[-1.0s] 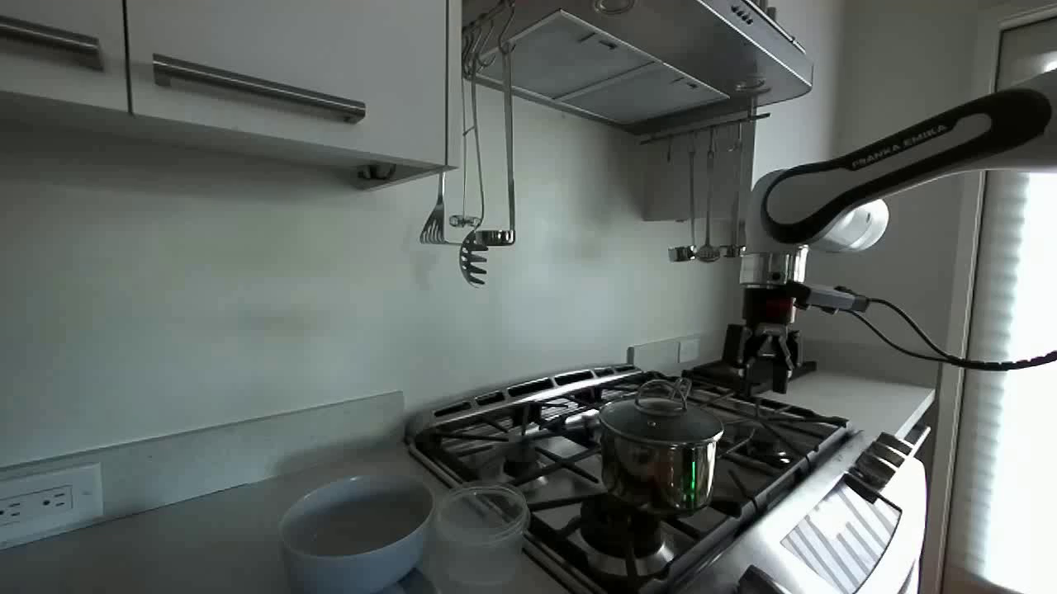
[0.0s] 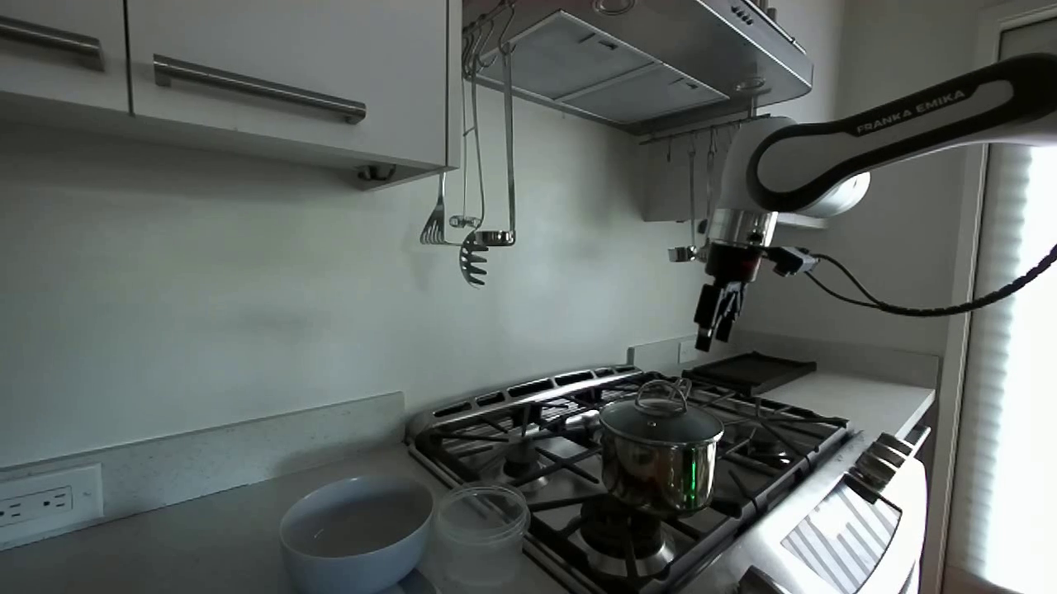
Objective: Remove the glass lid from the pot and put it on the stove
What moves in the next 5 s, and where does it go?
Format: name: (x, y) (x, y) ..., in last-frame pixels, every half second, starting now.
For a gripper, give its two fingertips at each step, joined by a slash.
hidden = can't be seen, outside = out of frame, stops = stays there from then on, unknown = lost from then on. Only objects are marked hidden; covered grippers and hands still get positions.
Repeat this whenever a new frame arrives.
glass pot lid: (661, 416) (661, 416) (661, 416) (661, 416) (661, 416) (661, 415) (661, 413) (661, 409) (665, 390) (649, 376) (617, 360)
gripper: (721, 340)/(704, 350) (674, 350)/(674, 361) (661, 356)/(665, 366) (658, 354)/(659, 364) (657, 365)/(656, 373) (653, 389)/(652, 396) (650, 393)/(649, 394) (651, 390)/(651, 392) (658, 368)/(657, 369) (640, 353)/(639, 355) (610, 338)/(610, 339)

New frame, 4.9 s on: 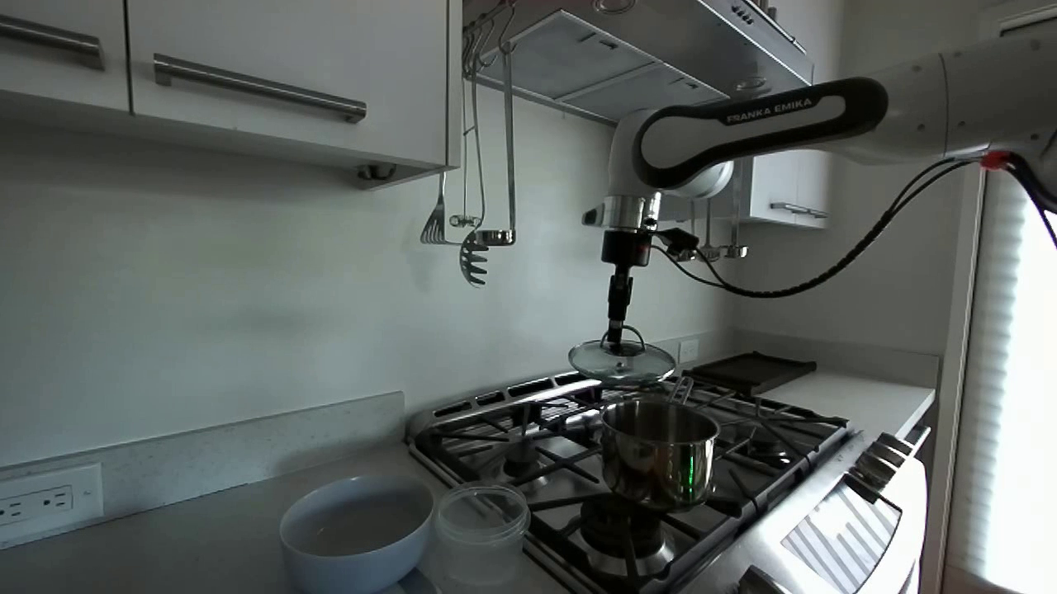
glass pot lid: (621, 360) (591, 362) (566, 378) (565, 383) (558, 393) (547, 410) (544, 419) (542, 428) stops
gripper: (614, 339)/(614, 341) (585, 345)/(585, 346) (561, 361)/(561, 363) (559, 365)/(559, 367) (554, 377)/(554, 379) (541, 394)/(541, 396) (538, 409)/(537, 411) (535, 410)/(535, 412) (534, 412)/(534, 414) (530, 391)/(528, 400) (533, 332)/(527, 344)

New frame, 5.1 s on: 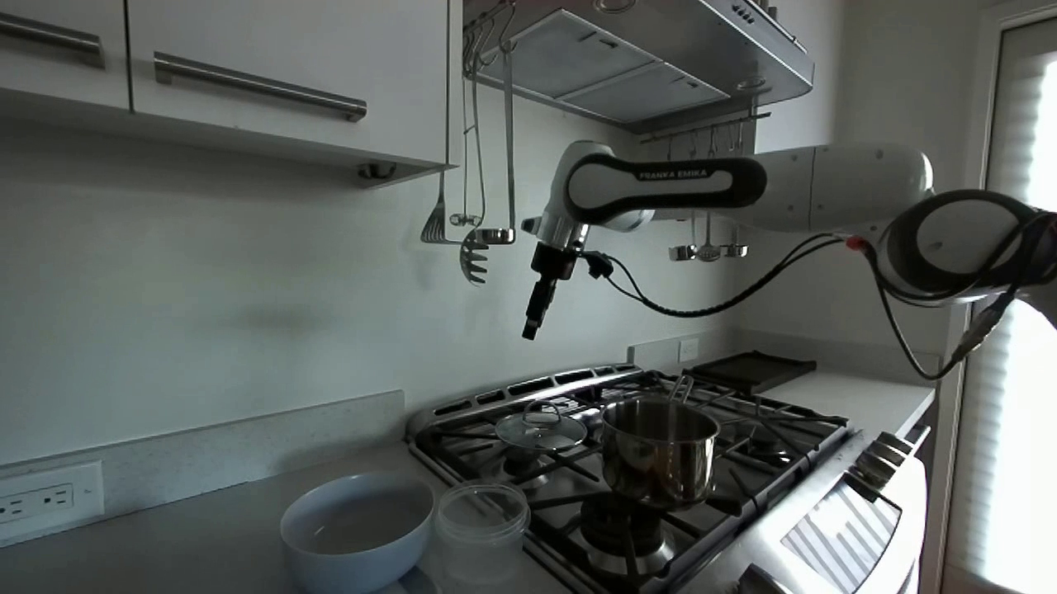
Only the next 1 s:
gripper: (535, 327)/(528, 339) (564, 303)/(557, 314) (580, 298)/(570, 309)

